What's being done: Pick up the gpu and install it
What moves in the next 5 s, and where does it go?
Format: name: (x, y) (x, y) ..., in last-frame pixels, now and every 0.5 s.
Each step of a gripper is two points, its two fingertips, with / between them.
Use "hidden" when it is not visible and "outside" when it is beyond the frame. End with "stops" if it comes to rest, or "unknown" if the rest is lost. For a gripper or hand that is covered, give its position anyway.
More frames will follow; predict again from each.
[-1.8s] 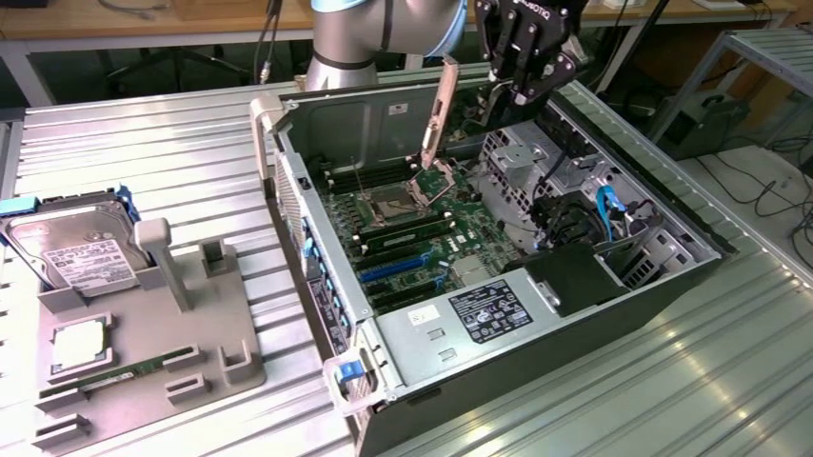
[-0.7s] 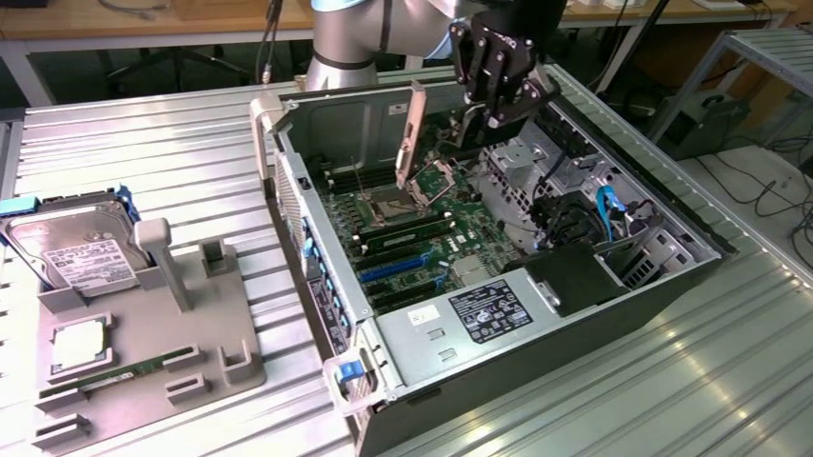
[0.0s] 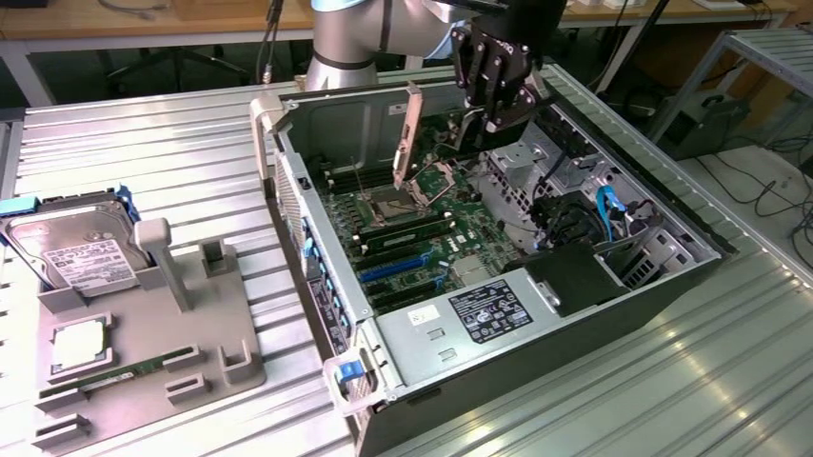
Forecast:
graphics card with metal bracket: (460, 131) (459, 133) (459, 135) (459, 137) (456, 139) (451, 144) (443, 153) (438, 158) (435, 163) (432, 167) (430, 171)
gripper: (474, 133)/(483, 143) (473, 134)/(482, 144) (473, 137)/(483, 146) (473, 137)/(483, 147) (473, 138)/(482, 148) (472, 144)/(480, 154) (459, 153)/(467, 163) (446, 161)/(453, 171) (444, 166)/(451, 176) stops

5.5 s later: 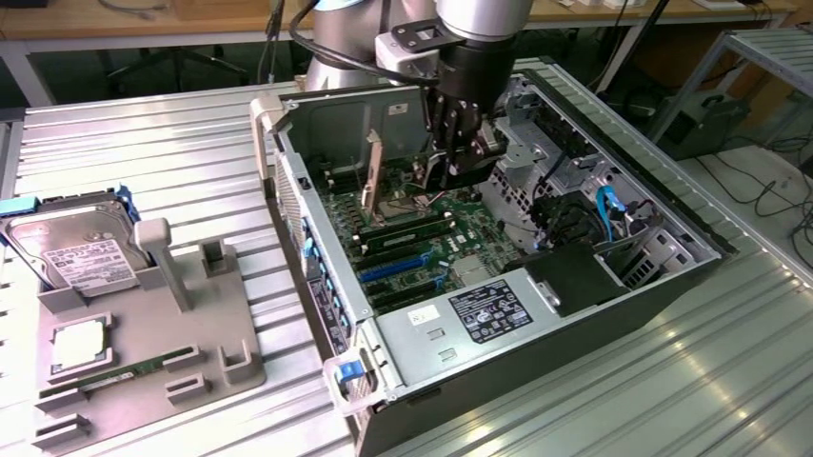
graphics card with metal bracket: (429, 173) (427, 179) (425, 185) (422, 191) (420, 196) (419, 201) (418, 205) (418, 210) (417, 215) (413, 218) (413, 221)
gripper: (442, 173)/(449, 183) (440, 179)/(447, 189) (437, 185)/(444, 195) (434, 191)/(441, 201) (432, 197)/(438, 207) (431, 204)/(438, 214) (428, 210)/(435, 220) (427, 214)/(433, 224) (426, 215)/(433, 225) (423, 217)/(430, 227) (425, 221)/(431, 231)

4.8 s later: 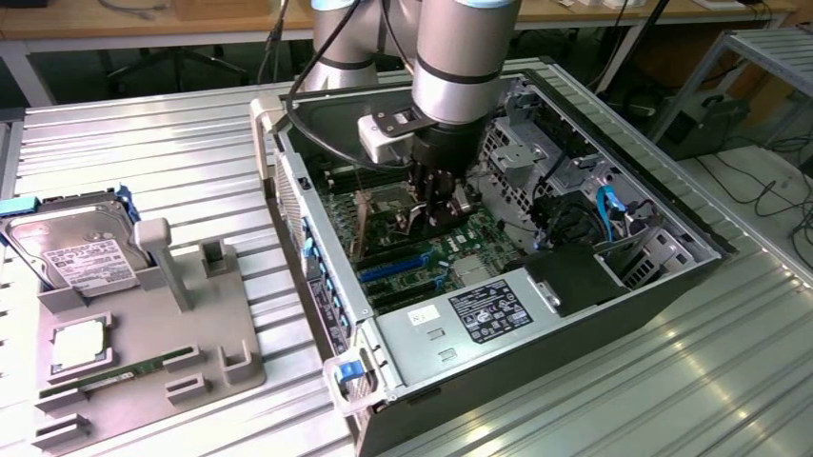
graphics card with metal bracket: (413, 220) (413, 222) (412, 224) (411, 225) (410, 228) (410, 231) (409, 234) (408, 236) stops
gripper: (424, 220)/(430, 230) (424, 222)/(430, 232) (423, 223)/(429, 233) (422, 225)/(429, 235) (421, 229)/(427, 239) (419, 231)/(425, 241) (419, 233)/(425, 244) (419, 235)/(425, 246) stops

